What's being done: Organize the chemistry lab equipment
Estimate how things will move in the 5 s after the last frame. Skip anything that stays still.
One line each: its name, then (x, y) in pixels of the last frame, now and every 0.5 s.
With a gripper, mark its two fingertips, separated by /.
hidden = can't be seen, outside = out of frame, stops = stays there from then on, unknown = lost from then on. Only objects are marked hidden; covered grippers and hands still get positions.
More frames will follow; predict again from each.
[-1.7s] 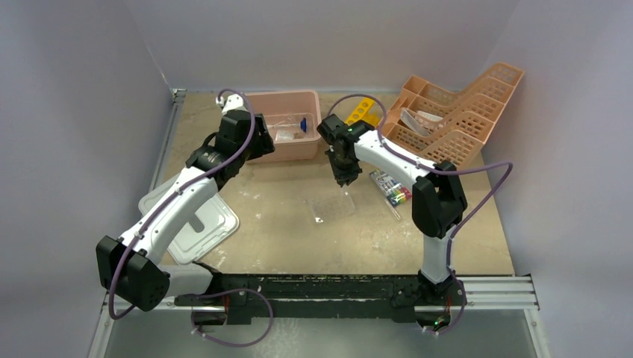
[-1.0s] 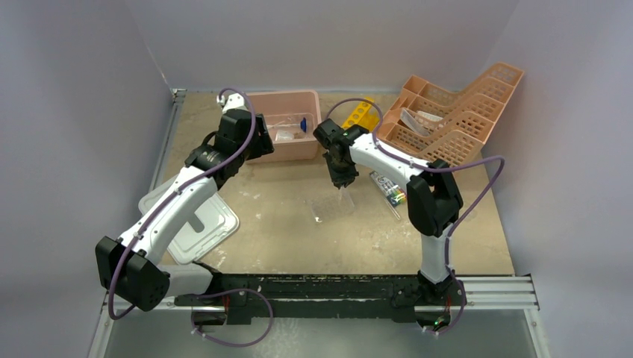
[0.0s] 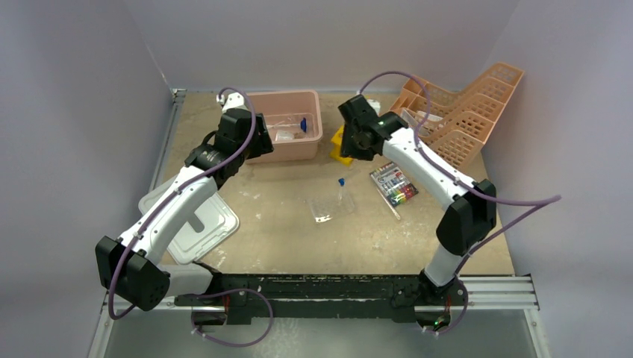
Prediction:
blue-capped small tube: (351, 174) (351, 174) (351, 174) (351, 174) (351, 177) (359, 163) (362, 151) (352, 151) (341, 154) (333, 149) (326, 126)
robot's left gripper: (249, 144)/(269, 140) (250, 144)/(270, 140) (246, 140)/(266, 135) (246, 139)/(266, 134) (245, 138)/(265, 133) (256, 133)/(278, 128) (298, 135)/(313, 131) (336, 149)/(342, 145) (337, 153)/(340, 150) (335, 141)/(336, 140) (328, 114)/(329, 112)
robot's right gripper: (346, 155)/(357, 157) (349, 167)/(361, 172) (352, 167)/(360, 171) (353, 168)/(359, 172) (357, 169)/(358, 170) (365, 153)/(366, 154) (365, 135)/(366, 135) (340, 136)/(341, 137) (332, 140)/(333, 140) (329, 133)/(340, 136) (330, 124)/(342, 127)

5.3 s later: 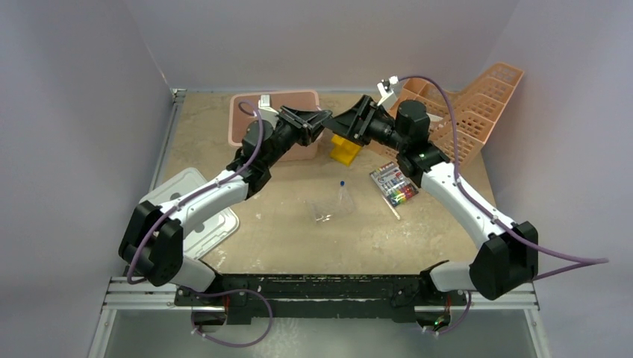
blue-capped small tube: (322, 115) (322, 112) (318, 112) (322, 121) (326, 131) (331, 141) (350, 169) (356, 187) (348, 190) stops
robot's left gripper: (330, 114)/(330, 111) (325, 110)/(325, 107) (322, 110)/(322, 107) (322, 111)/(322, 108) (322, 113)/(322, 109) (292, 128)/(301, 113) (271, 149)/(288, 141) (252, 158)/(272, 154) (248, 158)/(269, 156) stops
robot's right gripper: (324, 123)/(333, 129) (331, 122)/(334, 127) (330, 118)/(332, 121) (329, 117)/(331, 119) (327, 119)/(328, 120) (337, 140)/(338, 141) (364, 181)/(366, 181) (357, 186)/(359, 186) (347, 187)/(349, 187) stops

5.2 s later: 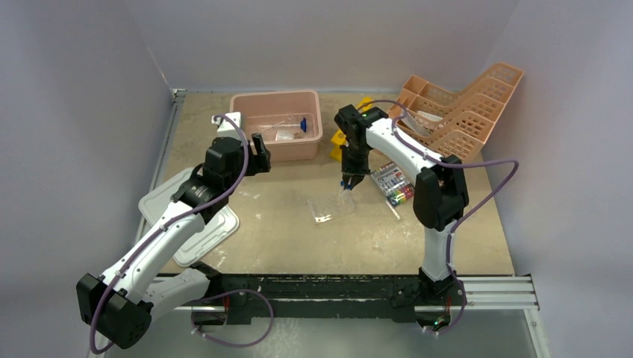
robot's left gripper: (246, 154)/(268, 152) (246, 156)/(268, 154) (246, 156)/(268, 154) (251, 155)/(274, 155) (266, 152)/(285, 150) (268, 146)/(288, 144) stops
robot's right gripper: (347, 188)/(349, 188) (344, 187)/(348, 187) (342, 186)/(349, 187) (344, 183)/(353, 183) (345, 204)/(353, 203) (345, 194)/(349, 192) (343, 188)/(347, 187) stops

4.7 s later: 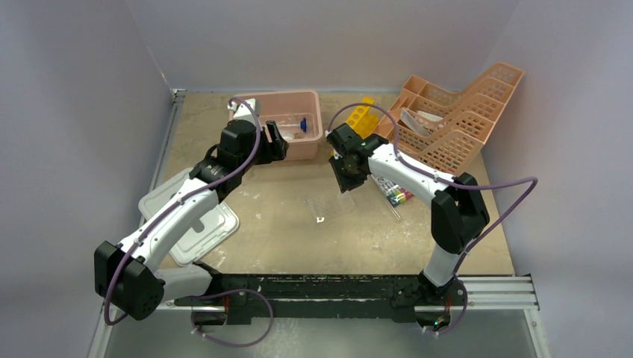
long glass test tube: (391, 207) (391, 207) (391, 207) (391, 207) (388, 207) (383, 207) (378, 208) (377, 183) (375, 153) (366, 123) (356, 122)
robot's left gripper: (267, 146)/(287, 144) (267, 147)/(287, 145) (267, 147)/(287, 145) (266, 145)/(286, 142) (264, 143)/(284, 140) (264, 142)/(284, 140) (264, 142)/(283, 140) (265, 141)/(285, 138) (299, 135)/(315, 132) (345, 145)/(358, 147) (354, 147)/(358, 149)
robot's right gripper: (343, 190)/(347, 189) (340, 187)/(344, 185) (339, 179)/(353, 175) (373, 182)/(387, 182) (374, 191)/(385, 189) (372, 187)/(375, 186) (367, 189)/(373, 188) (369, 183)/(372, 183) (375, 134)/(379, 134) (368, 112)/(371, 113) (355, 117)/(358, 118)

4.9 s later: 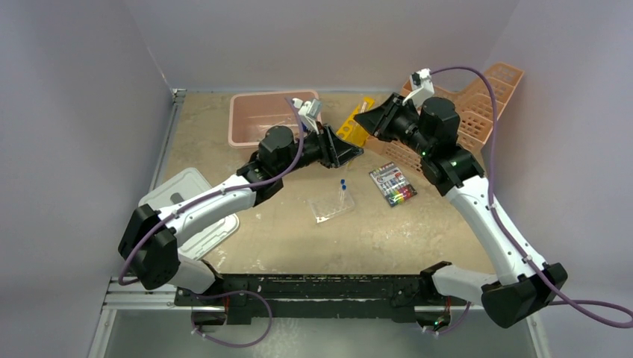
long glass test tube: (357, 123) (352, 122) (342, 131) (341, 139) (348, 132) (355, 119) (350, 119) (345, 122) (345, 122) (344, 130) (342, 135)
robot's left gripper: (356, 147)/(362, 149) (349, 148)/(353, 150) (345, 151)/(349, 154) (339, 152)/(342, 156) (333, 143)/(348, 157) (286, 131)/(308, 131) (266, 153)/(289, 147) (263, 155)/(286, 150) (261, 156)/(284, 150) stops
robot's right gripper: (357, 116)/(360, 117) (348, 119)/(358, 121) (343, 116)/(351, 120) (346, 128)/(350, 130) (350, 121)/(353, 122) (372, 95)/(376, 94) (343, 107)/(347, 105) (339, 109)/(343, 107) (341, 109)/(345, 107) (340, 118)/(344, 117) (339, 123)/(343, 122)

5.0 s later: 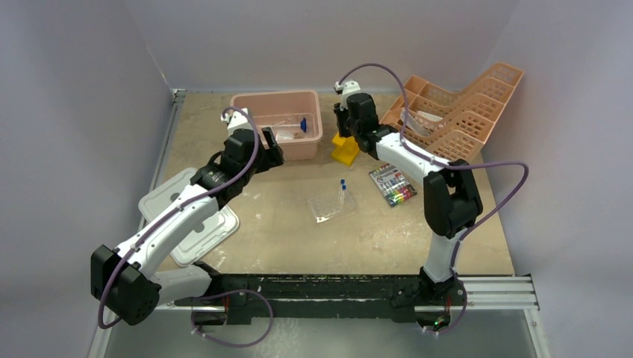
white plastic lid: (189, 216) (189, 216) (189, 216) (189, 215) (191, 214) (191, 208) (191, 184) (212, 135) (242, 127) (255, 129) (265, 126)
robot's left gripper: (257, 157)/(280, 150) (247, 163)/(273, 155) (227, 192)/(238, 186) (209, 200)/(217, 194) (214, 197)/(219, 194) (214, 182)/(216, 180) (210, 165)/(212, 163) (243, 133)/(247, 133) (265, 134)/(268, 134) (274, 138)/(277, 139) (273, 142)/(279, 145)
robot's right gripper: (340, 123)/(344, 122) (338, 123)/(355, 119) (346, 110)/(364, 106) (340, 123)/(356, 121) (336, 125)/(351, 123) (328, 126)/(343, 123) (300, 145)/(313, 139) (291, 122)/(307, 118) (289, 85)/(305, 88) (276, 93)/(287, 99) (285, 98)/(288, 100)

